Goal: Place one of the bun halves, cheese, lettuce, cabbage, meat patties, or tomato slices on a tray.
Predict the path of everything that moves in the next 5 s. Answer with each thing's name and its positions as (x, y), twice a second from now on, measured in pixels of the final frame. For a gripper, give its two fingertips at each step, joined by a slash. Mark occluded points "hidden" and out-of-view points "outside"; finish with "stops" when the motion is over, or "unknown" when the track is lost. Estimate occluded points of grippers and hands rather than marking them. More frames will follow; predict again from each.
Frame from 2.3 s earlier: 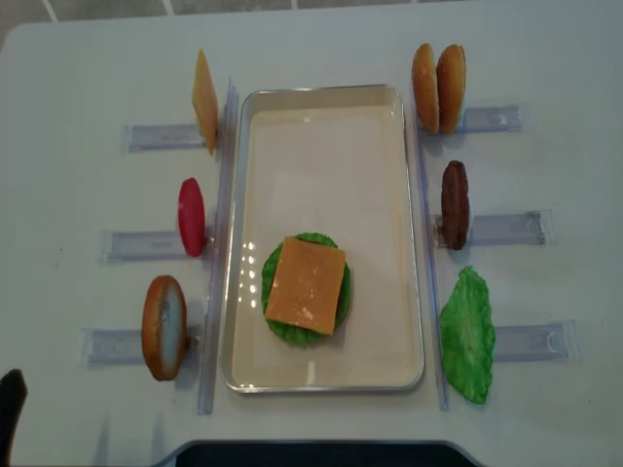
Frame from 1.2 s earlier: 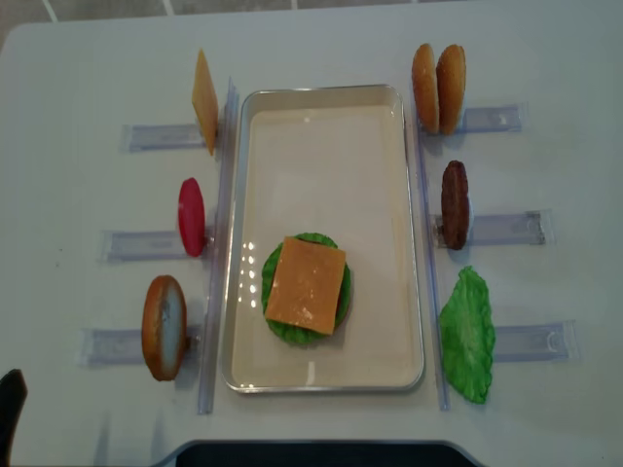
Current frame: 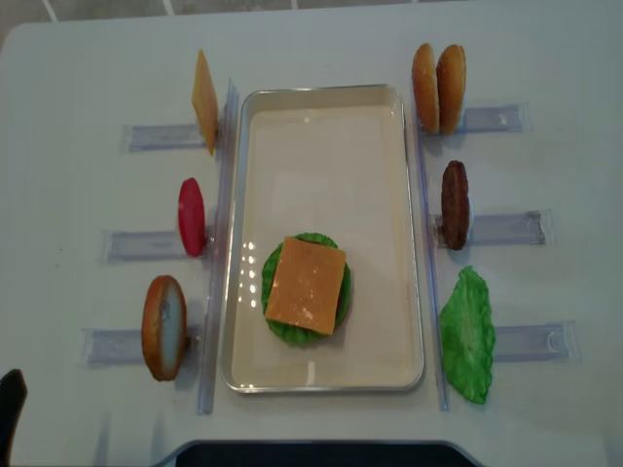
right gripper: outside outside (614, 116)/(620, 156) (576, 92)/(600, 116) (539, 69)/(580, 77) (492, 62)/(537, 65) (442, 61)/(486, 62) (392, 59)/(435, 59) (396, 72)/(439, 68) (408, 66)/(450, 61) (408, 82)/(445, 77)

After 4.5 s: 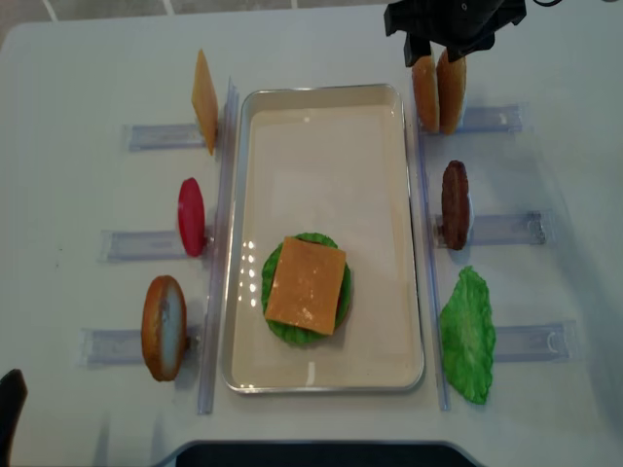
sesame top bun half: (425, 88) (425, 88) (424, 85) (421, 77) (419, 69) (377, 138) (310, 238) (283, 262) (286, 276) (293, 275) (297, 275)
right gripper: (409, 65)/(451, 60) (408, 82)/(445, 77) (408, 89)/(441, 84) (408, 79)/(441, 76) (408, 70)/(441, 68) (371, 135)/(397, 135) (310, 231)/(327, 234) (283, 252)/(301, 255) (286, 263)/(303, 266) (296, 257)/(313, 260) (306, 252)/(323, 257)

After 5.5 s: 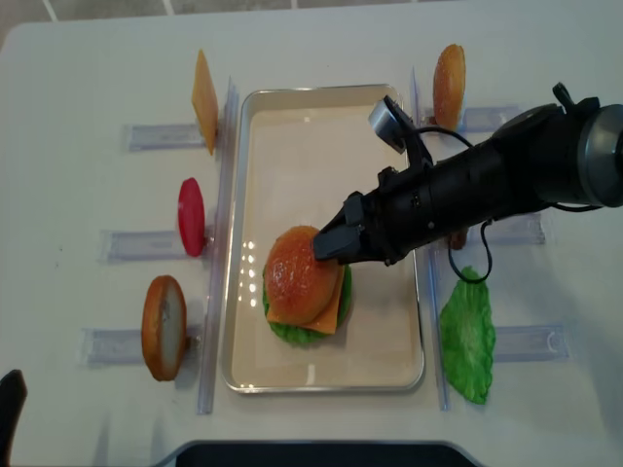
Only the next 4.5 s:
right gripper: (315, 247)/(333, 253) (360, 225)/(382, 229) (478, 199)/(491, 216) (591, 175)/(596, 204) outside outside outside outside outside outside

